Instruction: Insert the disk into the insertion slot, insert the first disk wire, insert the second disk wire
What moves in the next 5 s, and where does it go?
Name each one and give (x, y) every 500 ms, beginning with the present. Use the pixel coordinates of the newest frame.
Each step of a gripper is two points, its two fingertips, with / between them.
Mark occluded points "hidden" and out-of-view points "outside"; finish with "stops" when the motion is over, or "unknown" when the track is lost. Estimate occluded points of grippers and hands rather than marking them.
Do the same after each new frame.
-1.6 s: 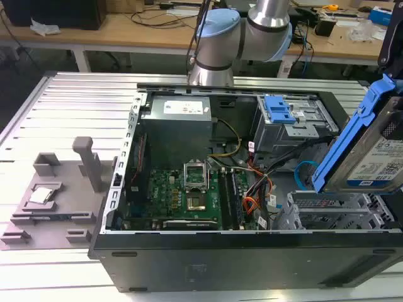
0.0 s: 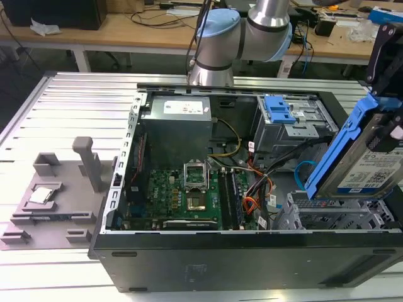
hard disk in blue caddy: (373, 155) (368, 159) (363, 163) (358, 166) (354, 170) (350, 174) (346, 179) (340, 187) (319, 216) stops
gripper: (370, 125)/(383, 141) (363, 134)/(375, 149) (358, 139)/(369, 155) (355, 140)/(366, 155) (350, 142)/(360, 157) (345, 150)/(354, 165) (340, 157)/(349, 172) (339, 158)/(348, 173) (339, 157)/(348, 174) (338, 158)/(348, 175) (341, 164)/(344, 170)

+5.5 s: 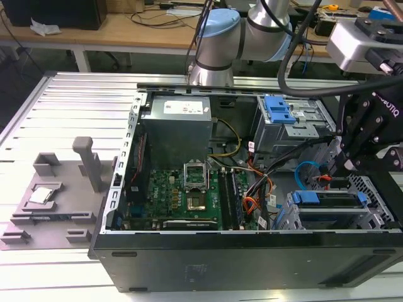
gripper: (342, 167)/(342, 167) (342, 167)/(342, 168) (343, 168)/(343, 168) (350, 167)/(351, 167) (365, 164)/(365, 165) (370, 164)/(370, 165) (370, 165)/(370, 166) stops

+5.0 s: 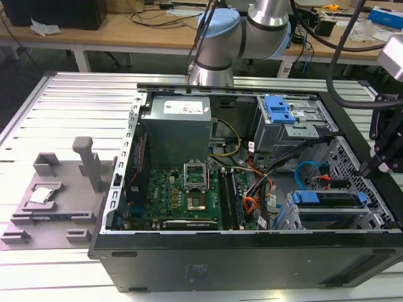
gripper: (370, 168)/(370, 168) (370, 168)/(370, 169) (369, 169)/(370, 169) (368, 170)/(369, 170) (365, 172)/(366, 172) (351, 171)/(351, 171) (345, 169)/(347, 173) (350, 169)/(353, 173) (348, 165)/(355, 177) (341, 168)/(349, 182) (340, 172)/(348, 186)

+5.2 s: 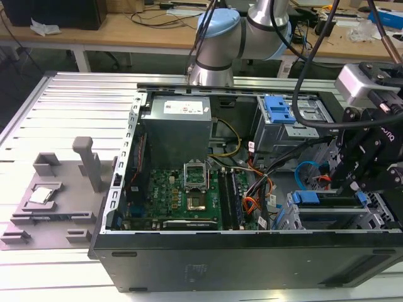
black power connector with red and orange wires: (339, 184) (340, 186) (342, 188) (344, 189) (344, 190) (343, 191) stops
gripper: (340, 172)/(348, 186) (342, 176)/(345, 182) (343, 177)/(345, 181) (347, 179)/(348, 182) (346, 180)/(348, 183) (345, 181)/(347, 184) (345, 182)/(347, 185) (345, 183)/(347, 186) (344, 183)/(346, 187) (343, 182)/(347, 189) (349, 174)/(353, 181)

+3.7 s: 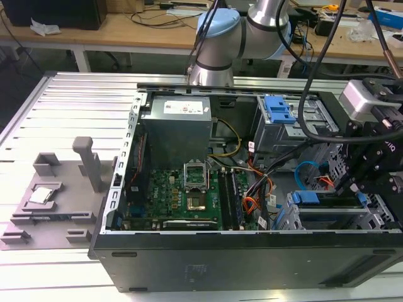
gripper: (345, 183)/(347, 186) (344, 183)/(346, 187) (346, 178)/(350, 185) (351, 171)/(355, 177) (358, 168)/(358, 168) (359, 167)/(359, 167) (359, 166)/(359, 167) (359, 166)/(359, 167) (358, 166)/(360, 168) (356, 161)/(363, 171) (361, 154)/(368, 164)

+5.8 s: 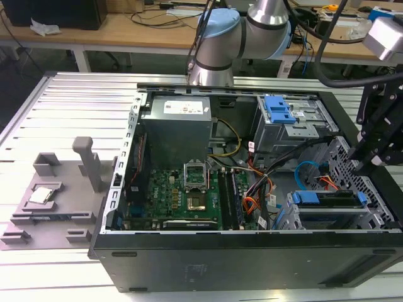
gripper: (358, 154)/(365, 164) (356, 154)/(362, 164) (353, 153)/(360, 164) (350, 154)/(357, 164) (346, 154)/(352, 164) (345, 154)/(352, 164) (346, 152)/(353, 162) (347, 150)/(354, 161) (349, 148)/(356, 158) (349, 145)/(356, 155) (342, 146)/(349, 156)

